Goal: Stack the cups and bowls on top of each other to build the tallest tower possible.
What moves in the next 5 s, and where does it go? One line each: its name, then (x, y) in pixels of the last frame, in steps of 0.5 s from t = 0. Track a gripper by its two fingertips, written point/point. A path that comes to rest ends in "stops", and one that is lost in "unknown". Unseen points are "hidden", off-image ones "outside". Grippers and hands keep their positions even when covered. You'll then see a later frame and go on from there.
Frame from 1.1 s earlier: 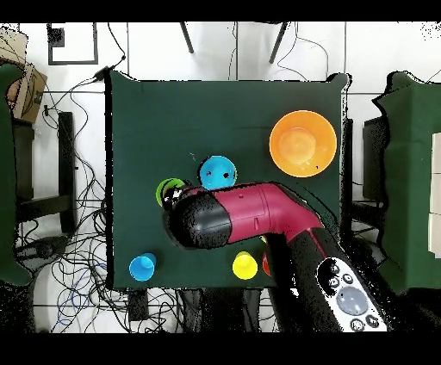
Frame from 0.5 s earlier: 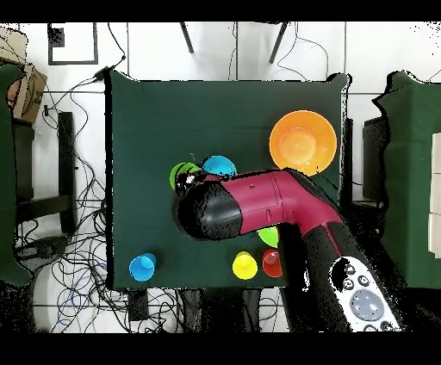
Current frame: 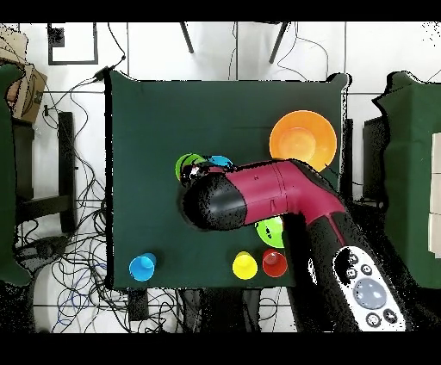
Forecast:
green cup: (191, 169) (194, 172) (198, 173) (206, 173) (208, 173) (203, 173) (204, 170) (207, 165) (211, 158) (215, 156) (219, 157)
gripper: (212, 167)/(212, 167) (215, 170)/(215, 170) (217, 172)/(217, 172) (226, 171)/(226, 171) (226, 172)/(226, 172) (218, 171)/(218, 171) (220, 167)/(220, 167) (225, 163)/(225, 163) (230, 155)/(230, 155) (232, 153)/(232, 153) (236, 155)/(236, 155)

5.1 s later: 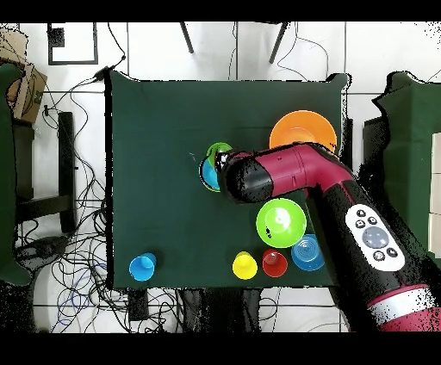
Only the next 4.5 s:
green cup: (220, 157) (227, 158) (231, 162) (232, 168) (229, 173) (222, 178) (214, 183) (207, 187) (192, 190) (167, 196)
gripper: (237, 155)/(237, 155) (245, 155)/(245, 155) (248, 158)/(248, 158) (250, 168)/(250, 168) (250, 170)/(250, 170) (238, 174)/(238, 174) (231, 177)/(231, 177) (225, 180)/(225, 180) (207, 184)/(207, 184) (181, 188)/(181, 188)

